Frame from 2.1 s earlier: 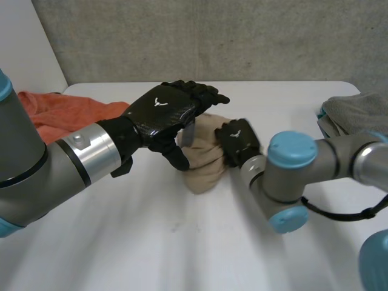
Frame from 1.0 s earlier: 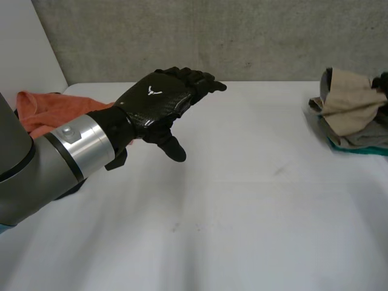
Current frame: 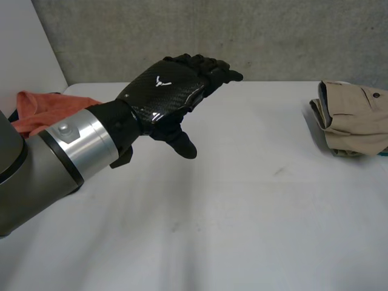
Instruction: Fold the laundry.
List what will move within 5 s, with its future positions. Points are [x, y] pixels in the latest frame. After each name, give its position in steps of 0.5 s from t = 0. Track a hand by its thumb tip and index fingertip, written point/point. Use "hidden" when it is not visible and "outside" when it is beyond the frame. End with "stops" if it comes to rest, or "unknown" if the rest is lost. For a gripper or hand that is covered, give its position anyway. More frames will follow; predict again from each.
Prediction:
orange towel: [74, 121] [74, 121] [74, 119] [75, 114] [81, 119] [82, 119] [79, 116] [125, 150] [162, 177] [162, 177] [174, 164]
left robot hand: [193, 155]/[242, 78] [120, 105]/[136, 33] [80, 138]/[96, 103] [106, 126]/[120, 94] [228, 178]/[254, 112] [81, 135]/[96, 101] [81, 113]/[87, 89] [129, 118]/[140, 74] [150, 126]/[164, 73] [64, 145]/[78, 124] [72, 125]/[82, 106]
right robot hand: outside [364, 121]/[346, 79] [270, 195]/[247, 143] [275, 192]/[254, 140] [298, 156]/[289, 99] [293, 172]/[281, 117] [292, 178]/[279, 125] [297, 175]/[283, 121] [289, 189]/[269, 134] [227, 270]/[189, 218] [252, 213]/[229, 179]

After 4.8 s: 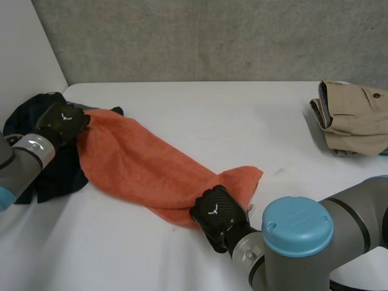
orange towel: [166, 172] [185, 153] [218, 164] [216, 161] [214, 157] [218, 152] [215, 155] [213, 156] [217, 153] [220, 150] [212, 153]
left robot hand: [78, 135]/[89, 119] [63, 112]/[72, 88] [118, 133]/[130, 107] [121, 157]/[141, 130] [124, 176]/[146, 145] [128, 177]/[137, 139] [138, 201]/[148, 168] [145, 212]/[155, 183] [131, 187]/[142, 158] [110, 164]/[125, 130] [115, 175]/[133, 143]
right robot hand: [216, 247]/[192, 213] [306, 162]/[284, 129] [303, 124]/[289, 97] [300, 161]/[285, 133] [303, 184]/[289, 155] [326, 158]/[318, 127] [327, 160]/[319, 130] [326, 162]/[319, 132] [339, 160]/[325, 129] [352, 159]/[330, 126] [333, 166]/[313, 135]

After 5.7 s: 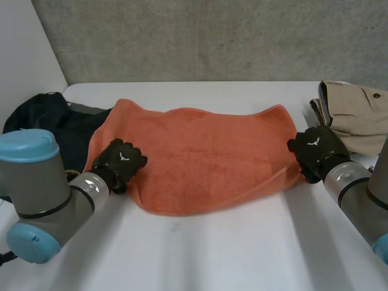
orange towel: [200, 157] [202, 153] [204, 150] [205, 149] [206, 149] [206, 150] [207, 150] [207, 151] [207, 151] [207, 161] [205, 186]
left robot hand: [123, 190]/[145, 161] [109, 193]/[130, 165] [96, 196]/[114, 168] [94, 190]/[110, 164] [97, 188]/[114, 162] [98, 185]/[113, 160] [100, 179]/[116, 155] [106, 182]/[125, 157] [118, 199]/[137, 171] [111, 204]/[129, 176] [83, 232]/[105, 199]
right robot hand: [307, 177]/[290, 146] [316, 172]/[302, 141] [326, 167]/[315, 136] [327, 167]/[317, 137] [327, 169]/[316, 138] [325, 171]/[315, 141] [325, 173]/[314, 143] [324, 174]/[313, 145] [323, 176]/[312, 146] [333, 188]/[316, 158] [357, 218]/[324, 186]

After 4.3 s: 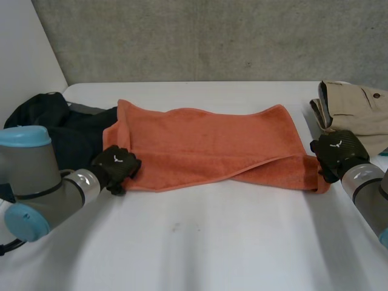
orange towel: [207, 150] [205, 176] [203, 140] [201, 11] [199, 103] [198, 157] [199, 157] [199, 157] [203, 169] [207, 184] [212, 186]
left robot hand: [122, 192]/[138, 167] [94, 221]/[115, 190] [78, 238]/[101, 203] outside outside [79, 202]/[89, 170] [91, 202]/[101, 174] [97, 189]/[109, 167] [87, 192]/[104, 169] [74, 201]/[96, 173] [88, 181]/[109, 153]
right robot hand: [323, 176]/[312, 147] [347, 206]/[321, 175] [362, 224]/[326, 192] outside outside [331, 180]/[319, 149] [328, 186]/[317, 154] [326, 190]/[314, 159] [337, 197]/[321, 166] [352, 204]/[331, 174] [347, 182]/[328, 155]

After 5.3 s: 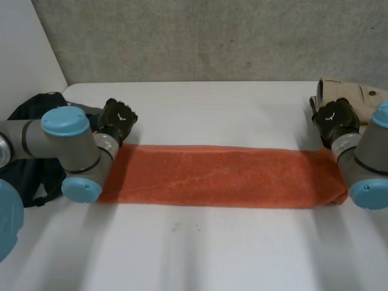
folded tan shorts: [356, 113] [351, 119] stops
orange towel: [217, 176] [217, 176] [217, 176] [237, 181] [253, 184] [253, 184] [254, 184] [254, 184] [253, 184] [230, 184] [204, 184]
left robot hand: [119, 144]/[135, 119] [109, 159]/[127, 109] [114, 178]/[133, 126] [101, 164]/[117, 110] [91, 156]/[104, 99] [94, 168]/[108, 107] [98, 173]/[114, 114] [100, 174]/[117, 111] [91, 166]/[106, 102] [82, 155]/[93, 90] [118, 157]/[134, 92]
right robot hand: [324, 143]/[315, 119] [348, 198]/[327, 146] [344, 202]/[332, 172] [252, 181]/[232, 150] [211, 165]/[186, 130] [347, 174]/[333, 132] [384, 209]/[371, 173] [387, 202]/[378, 174] [370, 170]/[350, 139] [276, 160]/[248, 126] [198, 198]/[174, 158]

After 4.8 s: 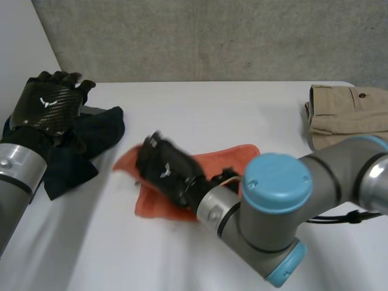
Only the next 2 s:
orange towel: [201, 184] [210, 185] stops
left robot hand: [83, 150]/[93, 84] [170, 168]/[195, 105] [162, 168]/[182, 105] [134, 170]/[151, 105] [87, 144]/[96, 72]
right robot hand: [162, 191]/[139, 161] [250, 207]/[226, 153] [263, 176]/[248, 135] [250, 165]/[233, 141] [207, 146]/[181, 116]

